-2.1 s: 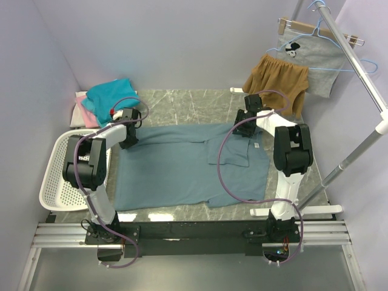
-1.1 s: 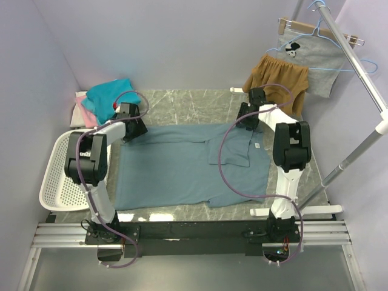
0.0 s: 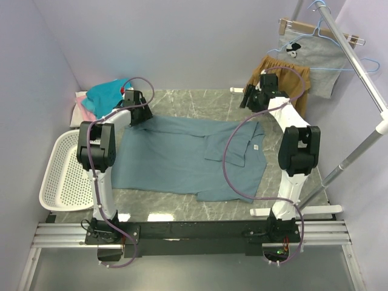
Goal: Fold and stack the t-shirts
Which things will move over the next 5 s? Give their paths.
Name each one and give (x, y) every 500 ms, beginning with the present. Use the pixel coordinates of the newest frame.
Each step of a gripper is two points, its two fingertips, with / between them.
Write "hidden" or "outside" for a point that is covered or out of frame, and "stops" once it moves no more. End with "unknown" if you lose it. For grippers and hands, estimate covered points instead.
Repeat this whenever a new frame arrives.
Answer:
blue-grey t-shirt: (189, 158) (189, 158) (190, 158) (190, 158) (190, 158) (192, 158) (195, 157) stops
robot's left gripper: (138, 123)/(150, 117) (140, 125)/(153, 120) (140, 128)/(153, 122) (139, 131)/(152, 124) (138, 124)/(152, 118) (138, 127)/(152, 121) (141, 130)/(156, 123) (141, 130)/(157, 123) (136, 145)/(154, 137) (136, 179)/(154, 169) (134, 189)/(152, 179)
robot's right gripper: (240, 107)/(251, 111) (236, 122)/(247, 126) (241, 123)/(253, 127) (243, 118)/(256, 121) (235, 107)/(249, 111) (231, 132)/(245, 135) (237, 127)/(254, 130) (239, 127)/(257, 130) (238, 143)/(256, 148) (234, 179)/(250, 188) (237, 188)/(249, 196)

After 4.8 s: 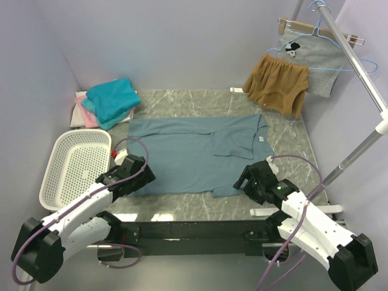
robot's left gripper: (135, 186)/(153, 176) (134, 188)/(153, 178) (135, 183)/(154, 174) (136, 180)/(154, 172) (136, 179)/(155, 171) (136, 179)/(155, 171) (136, 179)/(155, 171) (134, 181)/(153, 172) (131, 191)/(149, 179) (125, 199)/(139, 185) (130, 190)/(132, 188)
robot's right gripper: (234, 186)/(249, 196) (243, 187)/(243, 188) (234, 166)/(234, 166) (228, 148)/(242, 152) (239, 176)/(251, 180) (238, 182)/(247, 186) (240, 177)/(247, 180) (243, 178)/(243, 178) (249, 180)/(249, 180) (247, 182)/(247, 182) (247, 175)/(247, 175)

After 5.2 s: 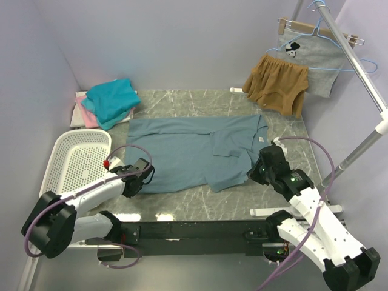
blue-grey t-shirt: (197, 153) (198, 156) (198, 154) (197, 149) (198, 146) (198, 144) stops
robot's left gripper: (132, 189)/(132, 189) (140, 191)/(140, 191) (134, 179)/(134, 179) (128, 170)/(128, 170) (133, 155)/(133, 155) (135, 151)/(135, 151) (137, 145)/(137, 145) (137, 145)/(137, 145) (137, 144)/(137, 144) (128, 145)/(144, 139) (129, 141)/(148, 134)
robot's right gripper: (248, 173)/(248, 173) (251, 184)/(251, 184) (257, 171)/(257, 171) (262, 157)/(262, 157) (260, 148)/(260, 148) (268, 141)/(268, 141) (256, 125)/(256, 125) (265, 134)/(265, 134) (264, 142)/(264, 142) (251, 120)/(263, 127) (243, 123)/(255, 129)

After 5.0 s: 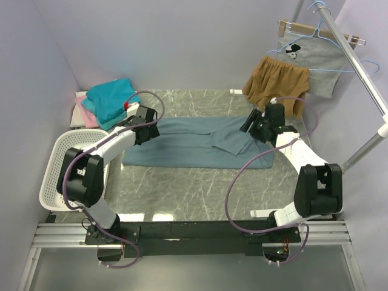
robot's left gripper: (133, 142)/(152, 134) (145, 146)/(164, 141) (145, 147)/(164, 142) (146, 147)/(165, 142) (146, 146)/(165, 142) (150, 146)/(168, 141) stops
robot's right gripper: (240, 129)/(252, 135) (231, 144)/(241, 150) (233, 150)/(235, 151) (228, 129)/(229, 130) (233, 124)/(245, 129) (243, 143)/(255, 148) (248, 150)/(260, 155) (225, 121)/(237, 124) (212, 128)/(222, 128) (213, 131)/(222, 131) (215, 129)/(215, 129)

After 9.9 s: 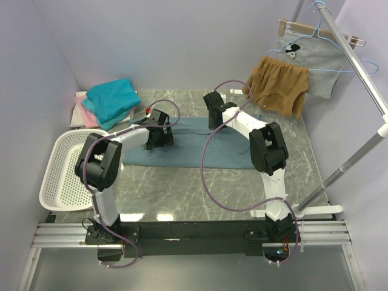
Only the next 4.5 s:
blue-grey t-shirt: (199, 142) (199, 142) (199, 142) (199, 142) (199, 144) (197, 151) (195, 162) (196, 168) stops
robot's left gripper: (151, 148)/(170, 145) (151, 148)/(170, 145) (151, 147)/(170, 144) (159, 135)/(176, 131) (159, 139)/(177, 136) (169, 162)/(188, 162) (188, 188)/(206, 194) (192, 133)/(211, 137) (208, 127)/(223, 131) (211, 122)/(223, 124)
robot's right gripper: (216, 129)/(216, 129) (209, 129)/(217, 128) (224, 130)/(239, 131) (231, 137)/(244, 140) (229, 138)/(243, 141) (218, 132)/(231, 133) (194, 125)/(208, 125) (228, 103)/(247, 104) (229, 134)/(247, 136) (205, 152)/(222, 152)

